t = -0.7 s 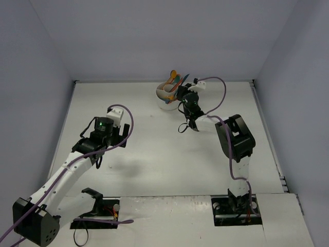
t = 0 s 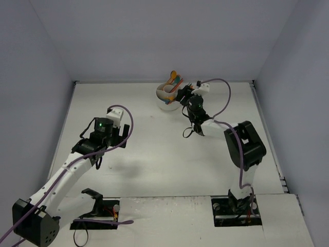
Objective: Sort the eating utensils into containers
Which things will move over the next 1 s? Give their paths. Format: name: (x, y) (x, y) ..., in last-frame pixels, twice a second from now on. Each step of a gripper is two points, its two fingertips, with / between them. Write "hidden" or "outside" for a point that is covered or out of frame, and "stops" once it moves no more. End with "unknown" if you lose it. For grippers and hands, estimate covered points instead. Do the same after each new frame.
robot's left gripper: (106, 132)/(123, 136) (97, 122)/(116, 124) (79, 119)/(102, 119)
robot's right gripper: (181, 90)/(188, 92) (208, 84)/(228, 87) (233, 105)/(255, 109)

